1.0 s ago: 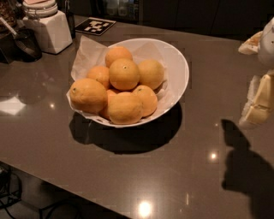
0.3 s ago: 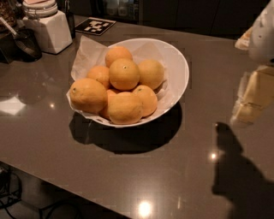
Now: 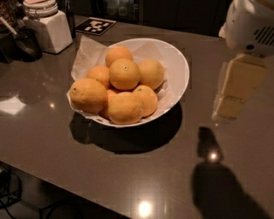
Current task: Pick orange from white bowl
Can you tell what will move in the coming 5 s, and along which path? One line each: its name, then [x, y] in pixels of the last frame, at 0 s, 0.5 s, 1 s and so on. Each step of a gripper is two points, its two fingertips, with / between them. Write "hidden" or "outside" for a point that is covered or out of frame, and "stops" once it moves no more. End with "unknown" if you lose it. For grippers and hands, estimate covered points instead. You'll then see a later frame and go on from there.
robot gripper: [220, 121]/[220, 36] [210, 119]/[204, 24] [191, 112]/[185, 18] [160, 102]/[157, 13] [139, 92]/[138, 10] [130, 84]/[130, 9] [122, 75]/[123, 9] [118, 71]/[120, 12] [121, 77]/[124, 21] [122, 79]/[125, 26] [122, 81]/[125, 30]

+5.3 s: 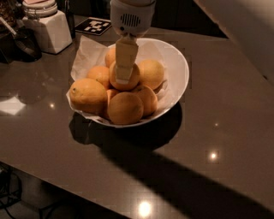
orange: [124, 74] [124, 74] [124, 74] [124, 74] [124, 74] [124, 74] [124, 73] [128, 68] [139, 60] [155, 60] [167, 63]
robot gripper: [122, 82]/[125, 32] [122, 84]/[124, 35] [122, 85]/[125, 37] [123, 87]/[126, 43] [125, 90]/[126, 48] [125, 89]/[126, 60] [125, 86]/[126, 62] [130, 83]/[130, 56] [142, 77]/[141, 48] [158, 78]/[155, 47] [170, 83]/[167, 48]

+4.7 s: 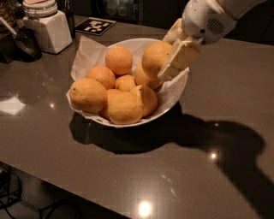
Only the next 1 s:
orange: [161, 60] [168, 64] [170, 66]
robot gripper: [163, 79]/[160, 46] [171, 84]/[168, 48] [174, 87]/[170, 50]

